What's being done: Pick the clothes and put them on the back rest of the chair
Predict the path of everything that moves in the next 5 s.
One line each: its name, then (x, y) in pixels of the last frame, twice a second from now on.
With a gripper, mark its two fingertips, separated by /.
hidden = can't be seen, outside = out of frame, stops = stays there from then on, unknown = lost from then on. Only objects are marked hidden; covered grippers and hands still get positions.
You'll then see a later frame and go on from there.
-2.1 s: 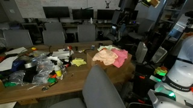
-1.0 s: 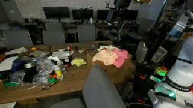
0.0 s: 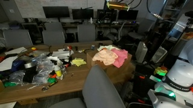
gripper: (110, 26)/(100, 26) (110, 31)/(101, 31) (105, 32)/(96, 32) (104, 38)/(96, 38) (104, 44)/(96, 45) (105, 50)/(97, 51) (108, 55)/(100, 55) (108, 56)/(101, 57) (106, 55)/(99, 55) (108, 57)/(100, 57) (106, 58)/(102, 58)

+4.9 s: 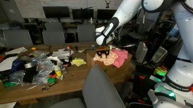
peach printed shirt: (106, 57) (106, 57) (105, 56) (100, 52) (97, 48) (93, 50) (90, 56) (92, 69) (95, 76) (98, 72) (99, 71)
gripper: (107, 58)/(102, 58) (104, 57)/(104, 57) (103, 53)/(102, 53) (100, 44)/(99, 44) (99, 37)/(98, 37) (96, 34)/(95, 35) (93, 38)/(92, 39) (97, 52)/(96, 52) (102, 59)/(101, 59) (106, 54)/(106, 55) (110, 52)/(109, 53)

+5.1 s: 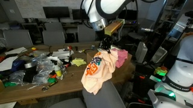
peach printed shirt: (99, 71) (100, 71) (97, 77) stops
gripper: (110, 52)/(109, 52) (111, 52)/(111, 53) (113, 50)/(109, 54) (113, 46)/(106, 54) (108, 37)/(98, 41) (108, 30)/(98, 30) (111, 34)/(102, 32) (113, 44)/(104, 42) (117, 49)/(109, 47) (121, 50)/(114, 48) (117, 50)/(110, 48)

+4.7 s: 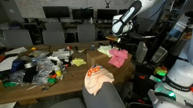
pink garment: (119, 57) (119, 57) (119, 58) (119, 58) (118, 58) (118, 58) (115, 55) (111, 50) (106, 45) (102, 36) (102, 33)
pale green garment: (108, 50) (108, 51) (108, 51) (108, 51) (108, 51) (108, 51) (108, 50) (109, 50) (107, 47) (102, 45) (100, 46)
gripper: (119, 50)/(112, 48) (116, 51)/(110, 49) (118, 55)/(111, 53) (118, 56)/(112, 55) (116, 56)/(113, 56) (115, 55)/(114, 55) (113, 50)/(112, 49) (111, 44)/(111, 44) (107, 38)/(106, 38) (103, 28)/(102, 28) (101, 21)/(100, 20)

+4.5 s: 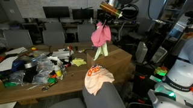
pink garment: (101, 35) (102, 32) (102, 30) (105, 28) (111, 31) (117, 33) (119, 41) (120, 49) (118, 55) (109, 58) (103, 63)
pale green garment: (102, 45) (100, 46) (99, 47) (99, 48) (102, 50) (106, 51) (109, 56) (110, 61) (110, 64) (105, 67) (100, 70)
gripper: (103, 28)/(102, 27) (101, 20)/(99, 20) (100, 17)/(99, 16) (106, 18)/(105, 18) (113, 21)/(112, 21) (119, 23)/(119, 24) (123, 31)/(122, 32) (123, 40)/(122, 41) (121, 45)/(121, 47) (113, 48)/(112, 49) (103, 53)/(102, 54)

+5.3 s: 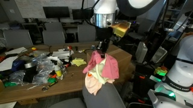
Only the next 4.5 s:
pink garment: (102, 66) (102, 67) (102, 69) (102, 70) stops
gripper: (104, 56)/(103, 57) (106, 58)/(106, 59) (106, 60)/(105, 60) (104, 62)/(103, 63) (102, 63)/(101, 64) (102, 64)/(101, 65) (102, 61)/(97, 65) (103, 56)/(94, 61) (111, 41)/(101, 43) (126, 37)/(115, 38)

